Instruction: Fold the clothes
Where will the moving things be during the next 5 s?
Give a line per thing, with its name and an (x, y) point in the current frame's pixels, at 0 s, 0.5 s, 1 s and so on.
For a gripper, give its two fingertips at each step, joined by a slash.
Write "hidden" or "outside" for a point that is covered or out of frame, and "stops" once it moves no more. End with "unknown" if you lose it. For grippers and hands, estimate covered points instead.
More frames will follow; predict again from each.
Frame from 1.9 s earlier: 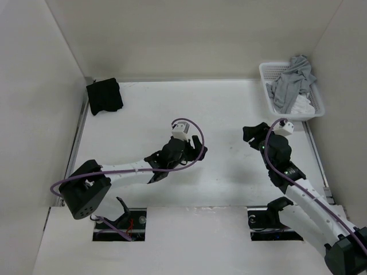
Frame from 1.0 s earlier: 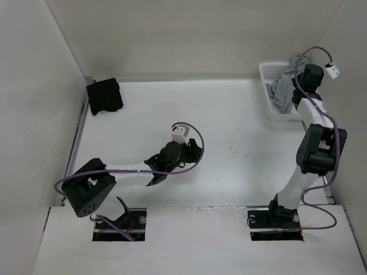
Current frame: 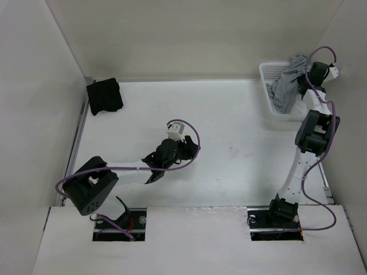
gray tank top: (291, 83) (299, 53) (207, 116) (191, 137) (181, 154) (181, 154) (197, 139) (187, 152) (192, 141) (197, 132) (199, 130)
robot's left gripper: (191, 145)/(200, 147) (188, 145)/(196, 146) (157, 130)/(165, 128) (149, 146)/(154, 143) (168, 168)/(178, 168) (176, 169)/(180, 168) (165, 126)/(167, 126) (120, 102)/(121, 102) (150, 70)/(152, 69) (165, 107)/(171, 105) (158, 164)/(163, 162)
robot's right gripper: (302, 79)/(302, 79) (310, 35)/(310, 35) (243, 67)/(245, 68) (221, 137)/(222, 137) (214, 170)/(223, 172) (210, 167)/(210, 167) (231, 127)/(231, 127) (257, 117)/(257, 117) (216, 129)/(216, 129) (222, 122)/(224, 123) (190, 158)/(195, 157)

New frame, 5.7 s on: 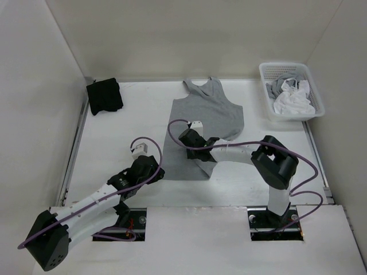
gray tank top: (201, 128) (201, 128) (201, 128) (201, 129) (203, 131) (204, 133) (204, 133) (200, 127) (192, 129) (185, 107) (182, 73)
robot's left gripper: (158, 173)/(163, 171) (159, 173)/(164, 171) (159, 173)/(164, 171) (157, 173)/(163, 171) (158, 175)/(163, 173) (152, 178)/(158, 176) (159, 176)/(161, 175) (136, 116)/(137, 116) (91, 73)/(92, 72) (131, 54)/(132, 53) (106, 21)/(107, 20)
robot's right gripper: (190, 153)/(194, 152) (190, 153)/(192, 153) (192, 152)/(193, 152) (203, 153)/(203, 153) (229, 160)/(229, 160) (237, 164)/(237, 164) (236, 164)/(236, 164) (259, 130)/(259, 130) (297, 78)/(297, 78) (247, 39)/(247, 39) (256, 23)/(256, 23)

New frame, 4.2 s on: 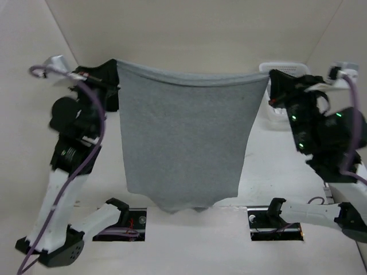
gray tank top: (188, 135) (182, 83) (184, 76) (185, 123) (185, 134) (184, 126) (186, 121) stops
robot's left gripper: (113, 60)/(115, 59) (124, 40)/(126, 39) (113, 47)/(114, 45) (133, 139)/(135, 138) (135, 161)/(136, 160) (142, 102)/(143, 101) (140, 102)/(144, 96) (144, 145)/(149, 140) (145, 142)/(147, 139) stops
robot's right gripper: (272, 68)/(272, 68) (241, 30)/(241, 30) (252, 56)/(252, 56) (234, 154)/(234, 154) (228, 185)/(228, 185) (227, 105)/(227, 105) (222, 101)/(226, 104) (223, 140)/(225, 141) (223, 144)/(228, 147) (222, 146)/(226, 150) (224, 147)/(224, 147)

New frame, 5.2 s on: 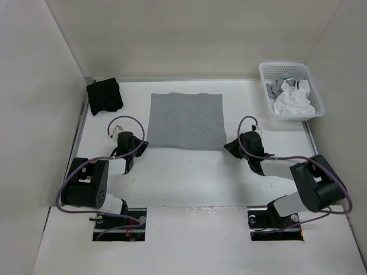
gray tank top: (186, 121) (185, 146) (184, 170) (184, 148) (182, 148) (181, 152) (181, 156) (181, 158) (181, 157) (200, 155) (191, 156)
robot's left gripper: (146, 143)/(147, 142) (126, 123)/(127, 123) (132, 129)/(133, 128) (143, 118)/(143, 117) (137, 132)/(138, 131) (137, 147)/(138, 146) (133, 160)/(135, 157) (148, 154)/(151, 151) (162, 149)/(165, 147) (169, 149)/(172, 147) (158, 141)/(160, 139)
robot's right gripper: (225, 146)/(225, 146) (242, 137)/(242, 137) (237, 134)/(237, 134) (224, 114)/(224, 114) (228, 136)/(228, 136) (227, 153)/(227, 153) (224, 171)/(225, 171) (223, 163)/(228, 166) (219, 161)/(219, 161) (228, 141)/(228, 141) (180, 152)/(180, 152)

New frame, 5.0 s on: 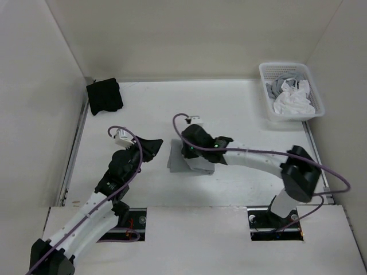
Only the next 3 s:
robot's left gripper: (159, 141)/(161, 140) (164, 146)/(167, 144) (180, 160)/(184, 159) (175, 167)/(178, 166) (162, 153)/(167, 151) (141, 150)/(149, 144) (142, 151)/(151, 146)
robot's right gripper: (183, 151)/(183, 151) (188, 148)/(188, 148) (186, 149)/(186, 149) (182, 140)/(182, 140) (186, 127)/(187, 127) (229, 123)/(236, 125) (234, 131)/(242, 136)

